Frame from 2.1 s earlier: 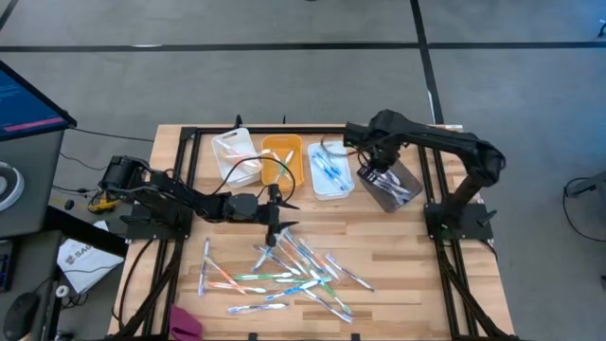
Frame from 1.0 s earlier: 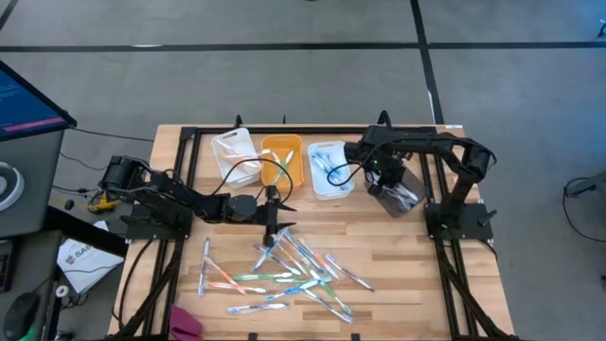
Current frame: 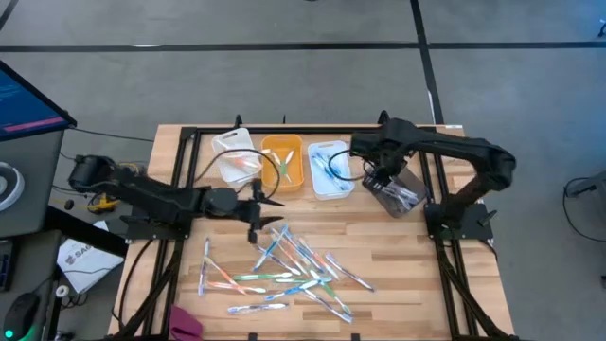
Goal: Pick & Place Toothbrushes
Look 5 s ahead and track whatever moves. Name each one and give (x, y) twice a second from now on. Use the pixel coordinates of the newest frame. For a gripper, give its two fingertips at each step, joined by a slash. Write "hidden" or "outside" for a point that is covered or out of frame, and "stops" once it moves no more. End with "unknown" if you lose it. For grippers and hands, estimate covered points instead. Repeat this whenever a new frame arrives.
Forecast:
robot's left gripper: (284, 206)/(283, 217) (270, 212)/(269, 221) (271, 215)/(268, 231) (268, 243)/(265, 257) (270, 231)/(270, 244) (282, 233)/(277, 249) (272, 224)/(275, 239) (270, 227)/(275, 240) (268, 236)/(275, 248) (266, 238)/(273, 248) (270, 241)/(270, 242)
robot's right gripper: (385, 181)/(391, 174) (377, 193)/(384, 185) (373, 201)/(380, 193) (372, 187)/(379, 181) (366, 185)/(372, 178) (364, 186)/(370, 179) stops

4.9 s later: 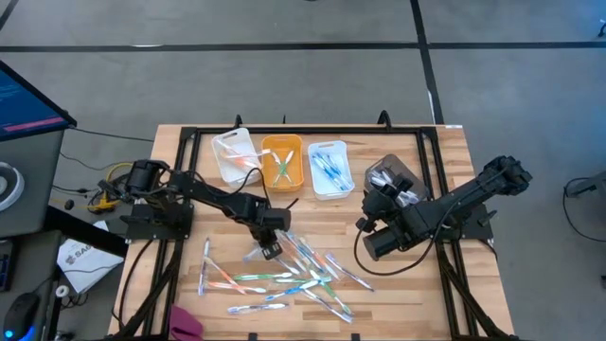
blue toothbrush: (266, 244) (278, 233) (291, 221) (303, 209) (309, 222) (312, 227) (312, 226) (312, 228) (317, 232) (329, 213) (329, 181)
robot's left gripper: (269, 240)/(270, 242) (270, 232)/(271, 233) (294, 206)/(294, 207) (310, 208)/(310, 210) (318, 221)/(318, 222) (320, 222)/(319, 224) (319, 222)/(319, 224) (319, 222)/(319, 224) (320, 219)/(318, 227) (291, 222)/(288, 233) (260, 224)/(258, 235)
robot's right gripper: (364, 190)/(370, 183) (364, 190)/(370, 183) (352, 195)/(359, 188) (329, 221)/(332, 213) (310, 224)/(313, 216) (309, 232)/(311, 223) (306, 229)/(308, 221) (304, 225)/(305, 222) (309, 225)/(309, 223) (337, 216)/(337, 214) (336, 178)/(336, 177)

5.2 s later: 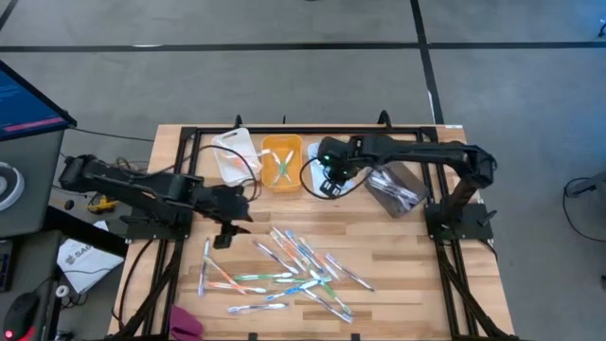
robot's left gripper: (251, 222)/(249, 232) (249, 217)/(246, 227) (249, 218)/(247, 228) (250, 217)/(247, 227) (256, 223)/(253, 233) (261, 226)/(257, 236) (263, 256)/(259, 265) (265, 261)/(262, 269) (267, 272)/(264, 281) (267, 265)/(264, 278) (270, 271)/(267, 283)
robot's right gripper: (332, 177)/(333, 176) (337, 177)/(338, 176) (346, 182)/(348, 179) (334, 171)/(337, 168) (334, 182)/(337, 178) (337, 213)/(339, 207) (339, 233)/(341, 227) (342, 236)/(343, 230) (346, 249)/(347, 243) (355, 269)/(356, 263) (350, 277)/(351, 271)

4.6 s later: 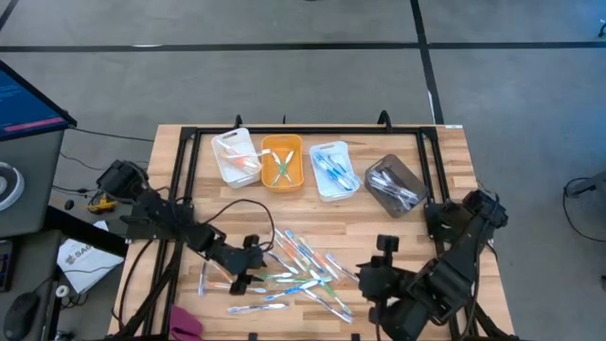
green toothbrush: (262, 277) (262, 277) (264, 273) (264, 226) (263, 179) (280, 154) (287, 157) (285, 160) (283, 166) (283, 169) (282, 171)
robot's left gripper: (266, 266)/(263, 279) (270, 271)/(268, 283) (268, 274)/(268, 275) (268, 269)/(268, 270) (268, 175)/(268, 176) (284, 150)/(285, 151) (292, 148)/(293, 149) (287, 154)/(288, 155) (286, 161)/(286, 162) stops
robot's right gripper: (355, 271)/(356, 265) (349, 281)/(350, 275) (357, 303)/(357, 298) (357, 306)/(357, 301) (352, 306)/(352, 300) stops

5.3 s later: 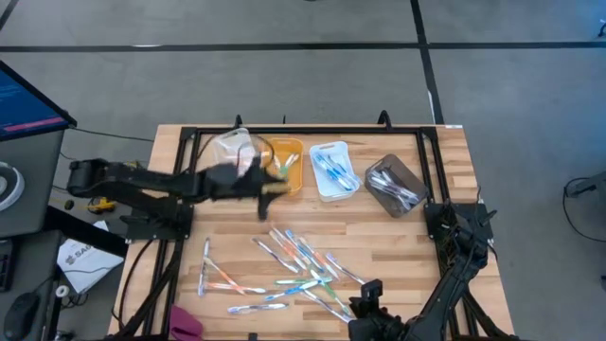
robot's left gripper: (289, 183)/(290, 191) (269, 238)/(266, 247) (266, 239)/(263, 250) (262, 251)/(258, 261) (257, 262)/(253, 270) (256, 264)/(253, 273) (257, 266)/(254, 274) (259, 266)/(253, 281) (259, 274)/(252, 290) (259, 279)/(253, 292) (257, 283)/(252, 295)

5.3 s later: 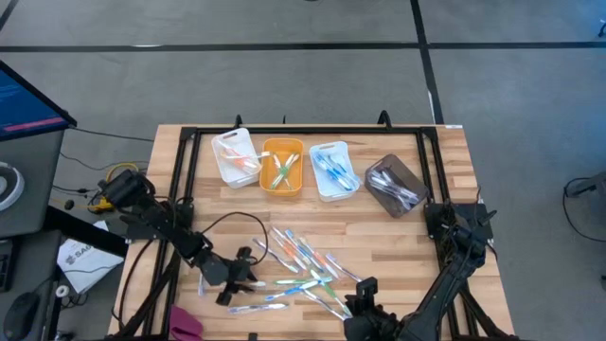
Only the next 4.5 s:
orange toothbrush: (237, 283) (239, 254) (241, 226) (242, 197) (240, 171) (225, 157) (234, 153) (234, 154) (236, 155) (239, 161)
robot's left gripper: (256, 283)/(253, 291) (259, 288)/(259, 288) (267, 253)/(266, 254) (265, 184)/(265, 185) (259, 164)/(259, 164) (241, 141)/(242, 141) (245, 140)/(245, 140) (243, 137)/(244, 138) (246, 138)/(246, 138) (250, 147)/(250, 147)
robot's right gripper: (345, 301)/(345, 295) (345, 300)/(345, 295) (343, 298)/(343, 293) (341, 294)/(341, 289) (339, 291)/(339, 286) (337, 290)/(337, 284) (337, 289)/(336, 284) (332, 286)/(332, 281) stops

